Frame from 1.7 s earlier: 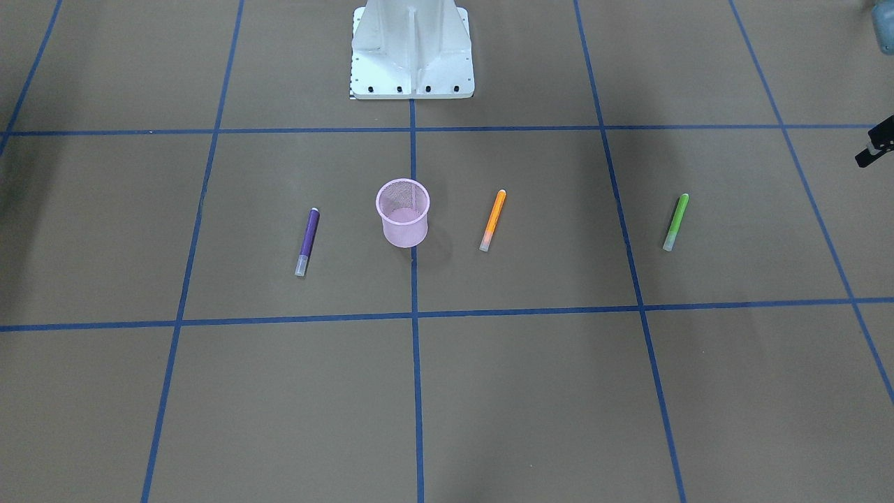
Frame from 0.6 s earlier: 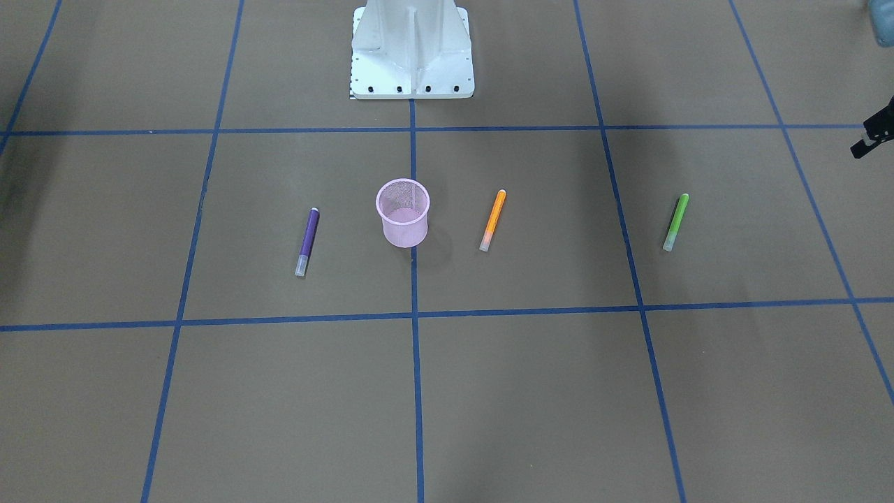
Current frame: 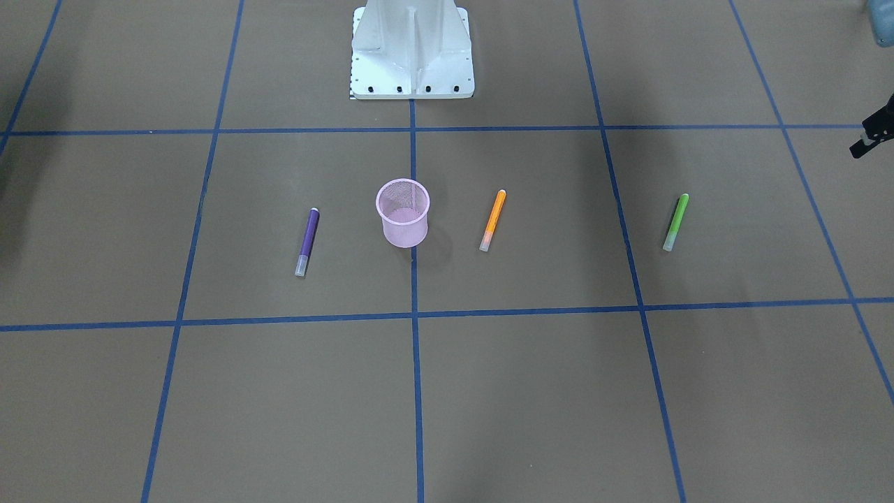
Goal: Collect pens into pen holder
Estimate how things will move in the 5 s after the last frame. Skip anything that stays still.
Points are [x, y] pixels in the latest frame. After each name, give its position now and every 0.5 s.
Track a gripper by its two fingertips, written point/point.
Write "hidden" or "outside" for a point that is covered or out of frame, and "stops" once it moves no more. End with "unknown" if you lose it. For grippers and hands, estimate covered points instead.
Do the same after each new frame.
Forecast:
yellow pen: hidden hidden hidden hidden hidden hidden [4, 251] [141, 250] [247, 239] [310, 225] [373, 210]
robot's left gripper: outside/[854, 156] outside/[854, 156] outside/[854, 156] outside/[853, 155] outside/[853, 155] outside/[852, 154] [889, 164]/[844, 151] [861, 172]/[817, 157] [836, 184]/[791, 167] [824, 191]/[778, 174] [820, 194]/[774, 177]
robot's right gripper: outside outside outside outside outside outside outside [127, 270]/[118, 271] [302, 240]/[294, 243] [374, 221]/[365, 223] [385, 213]/[376, 215]

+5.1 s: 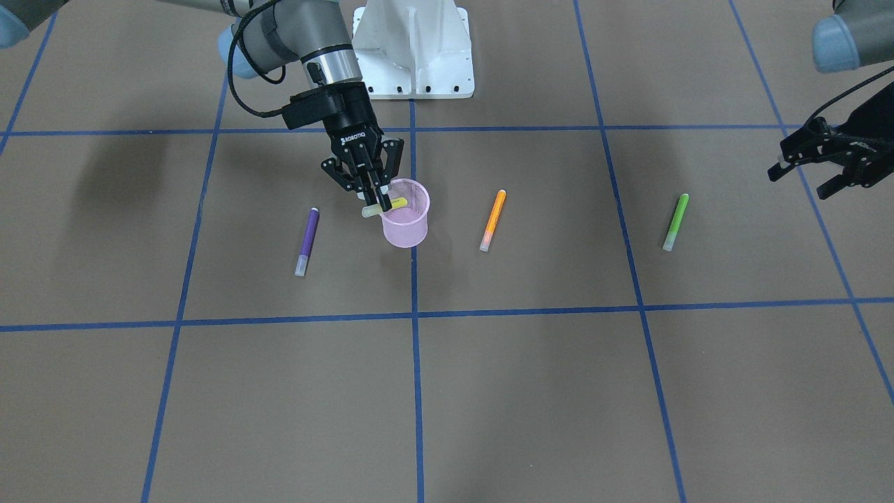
yellow pen: [386, 207] [395, 211] [404, 215] stops
green pen: [676, 222] [676, 222] [676, 222] [676, 222] [676, 222] [676, 222] [675, 222] [673, 221] [670, 220] [644, 213] [567, 201]
robot's left gripper: [816, 196]/[770, 179] [776, 215]/[727, 201] [721, 240]/[673, 225] [704, 255]/[661, 239] [701, 250]/[660, 236] [697, 245]/[662, 233] [693, 244]/[660, 232] [686, 241]/[657, 231] [674, 236]/[664, 232] [646, 228]/[639, 224] [583, 222]/[574, 217]
robot's right gripper: [387, 212]/[378, 215] [402, 198]/[369, 208] [381, 184]/[333, 199] [306, 218]/[261, 226] [255, 235]/[211, 237] [235, 241]/[191, 240] [201, 242]/[154, 243] [148, 247]/[100, 250] [146, 248]/[97, 251] [142, 249]/[93, 252] [135, 251]/[86, 252]

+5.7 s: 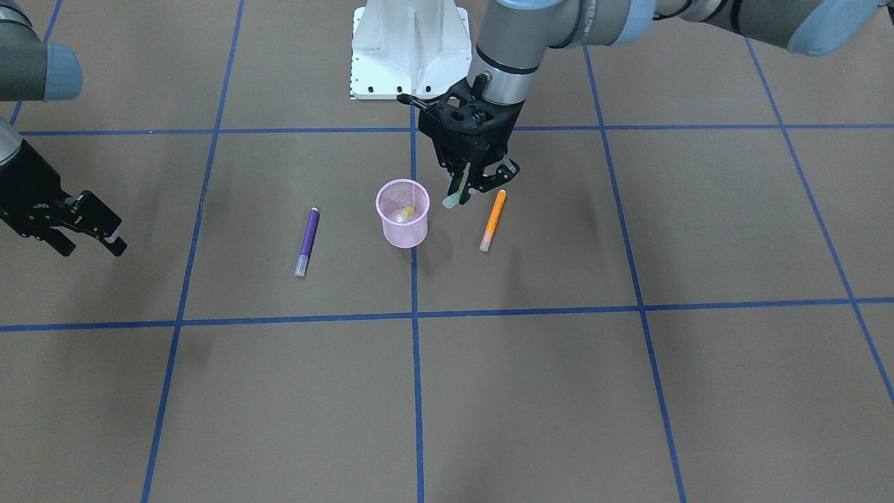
green pen: [460, 184] [420, 186] [399, 197] [397, 207] [401, 217] stops
robot's left gripper: [462, 199]/[454, 194] [418, 190]/[409, 186] [395, 196]/[386, 192] [393, 207]/[375, 198] [432, 198]/[382, 178] [493, 206]/[437, 188] [525, 189]/[470, 173] [536, 178]/[481, 162] stops
robot's right gripper: [122, 252]/[73, 253] [119, 254]/[71, 254] [117, 257]/[69, 256] [116, 260]/[68, 258] [188, 257]/[140, 257] [289, 234]/[241, 232] [312, 226]/[263, 229] [322, 247]/[277, 249] [322, 249]/[290, 251] [312, 249]/[300, 249] [310, 244]/[301, 245]

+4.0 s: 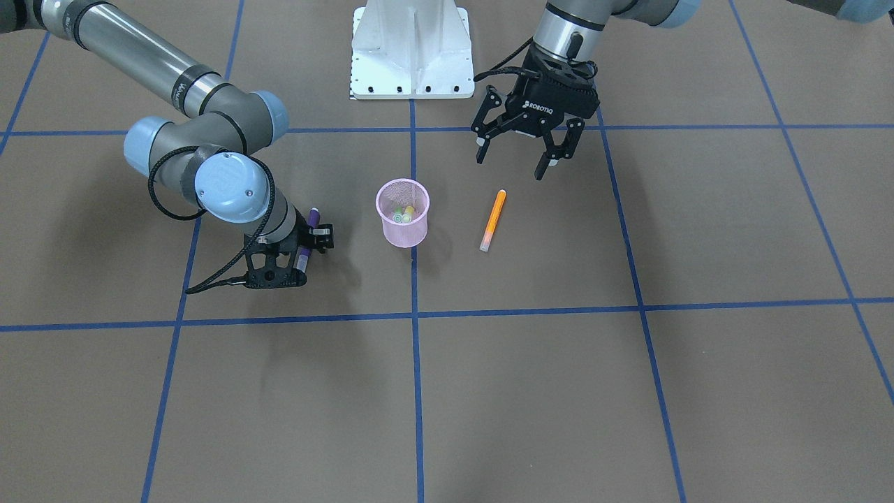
purple pen: [307, 242] [306, 239] [304, 236] [326, 223] [358, 207] [389, 190] [393, 198] [393, 209] [394, 206] stops
robot's left gripper: [534, 178]/[481, 162] [534, 178]/[480, 162] [533, 176]/[479, 160] [543, 178]/[490, 163] [555, 183]/[503, 170] [555, 189]/[503, 176] [554, 189]/[503, 175] [554, 188]/[502, 174] [552, 195]/[500, 182] [541, 211]/[493, 197] [520, 218]/[479, 201]
robot's right gripper: [322, 249]/[289, 251] [313, 249]/[300, 249] [311, 245]/[301, 246] [321, 227]/[310, 228] [363, 205]/[352, 207] [396, 194]/[386, 196] [395, 194]/[384, 196] [392, 199]/[380, 201] [391, 190]/[351, 197] [315, 206]/[263, 212] [230, 224]/[174, 228]

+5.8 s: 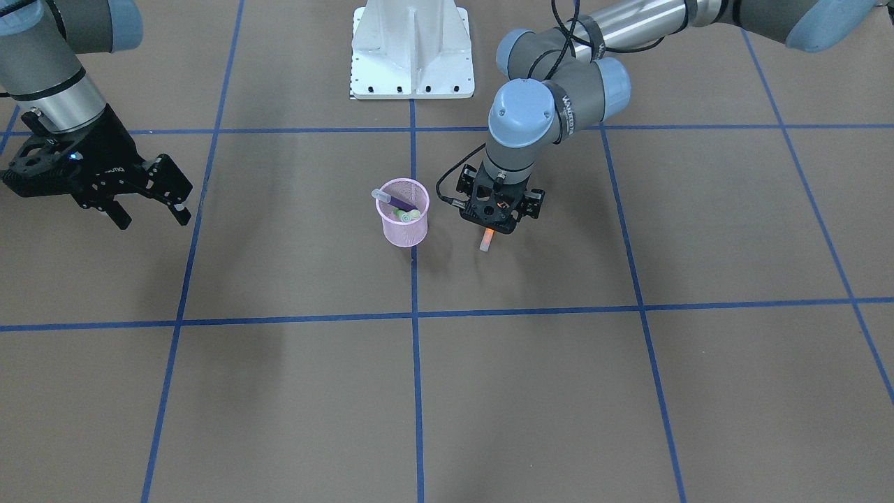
robot's left gripper: [517, 218]/[474, 202] [510, 229]/[481, 216] [505, 233]/[478, 221] [498, 234]/[482, 228] [492, 230]/[486, 228] [489, 224]/[489, 224] [506, 231]/[483, 221] stops

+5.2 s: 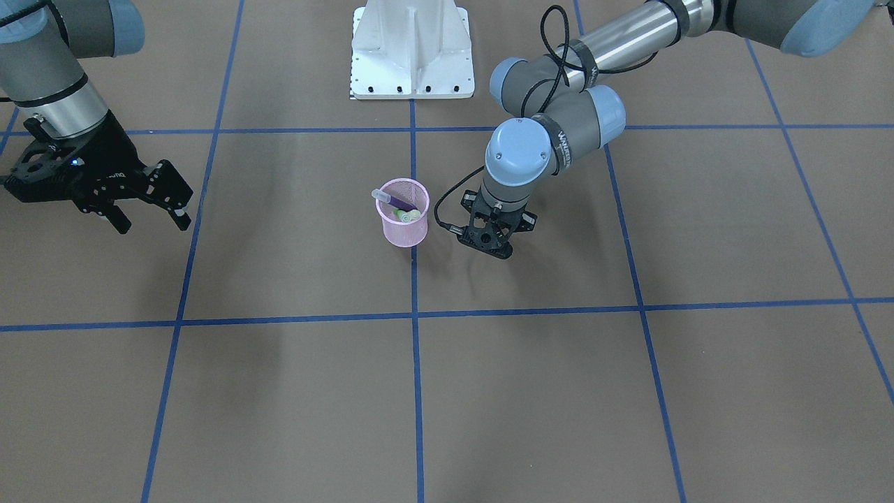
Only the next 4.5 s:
orange pen: hidden hidden [467, 210] [423, 202] [394, 198] stops
robot's left gripper: [499, 229]/[487, 224] [493, 225]/[485, 221] [475, 215]/[466, 211] [422, 208]/[413, 204] [391, 198]/[381, 194] [394, 197]/[383, 192] [407, 195]/[366, 175] [515, 217]/[462, 196] [690, 219]/[636, 205] [844, 209]/[783, 198]
robot's right gripper: [186, 227]/[131, 231] [186, 227]/[131, 230] [184, 227]/[129, 230] [184, 227]/[129, 230] [185, 227]/[129, 231] [184, 228]/[129, 231] [183, 228]/[127, 231] [130, 235]/[70, 240] outside outside

